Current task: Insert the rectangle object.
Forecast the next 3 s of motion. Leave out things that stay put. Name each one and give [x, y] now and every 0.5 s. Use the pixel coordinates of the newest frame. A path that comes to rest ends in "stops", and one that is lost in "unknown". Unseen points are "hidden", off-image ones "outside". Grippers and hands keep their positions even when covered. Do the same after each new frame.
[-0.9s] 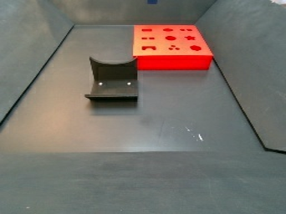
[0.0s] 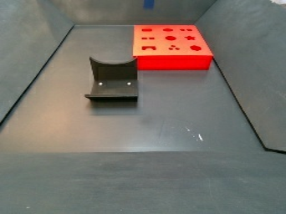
blue rectangular peg: [149, 4] [143, 9] [142, 12] [144, 14] [146, 14] [148, 15] [149, 15]

